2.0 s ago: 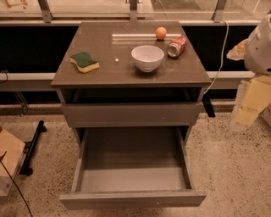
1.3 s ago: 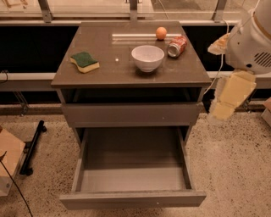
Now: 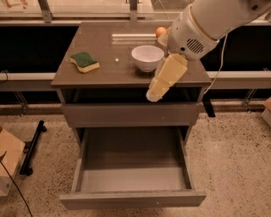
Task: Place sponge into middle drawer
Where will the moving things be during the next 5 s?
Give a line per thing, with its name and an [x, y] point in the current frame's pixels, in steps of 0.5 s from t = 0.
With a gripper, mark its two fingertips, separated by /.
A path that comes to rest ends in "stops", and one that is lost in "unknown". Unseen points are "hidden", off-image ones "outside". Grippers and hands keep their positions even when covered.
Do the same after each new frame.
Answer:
robot gripper: [151, 99]/[158, 40] [138, 94]/[146, 39] [124, 86]/[132, 37] [116, 80]/[124, 40] [110, 80]/[119, 45] [105, 79]/[113, 45] [94, 75]/[102, 45] [84, 73]/[93, 45] [75, 72]/[83, 45] [72, 72]/[82, 49] [75, 71]/[85, 55]

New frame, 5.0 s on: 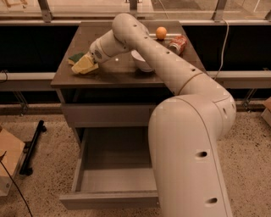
green and yellow sponge: [83, 63] [85, 61] [91, 54] [103, 62] [119, 82] [132, 107] [144, 131] [140, 140] [137, 144] [133, 147] [132, 156]
robot gripper: [75, 71]/[85, 55] [79, 69]/[88, 55] [86, 63]/[93, 48] [100, 72]/[104, 53] [119, 93]/[122, 71] [133, 118]/[135, 97] [144, 143]/[147, 121] [139, 151]/[143, 132] [135, 155]/[140, 136] [133, 158]/[137, 140] [131, 166]/[135, 150]

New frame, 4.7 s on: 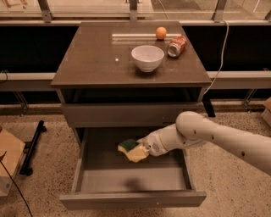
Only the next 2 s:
green and yellow sponge: [132, 150] [132, 160] [132, 169] [133, 177] [133, 181]
robot gripper: [132, 160]/[135, 142] [130, 169]/[135, 153] [130, 177]/[135, 163] [128, 182]/[134, 167] [125, 182]/[132, 164]

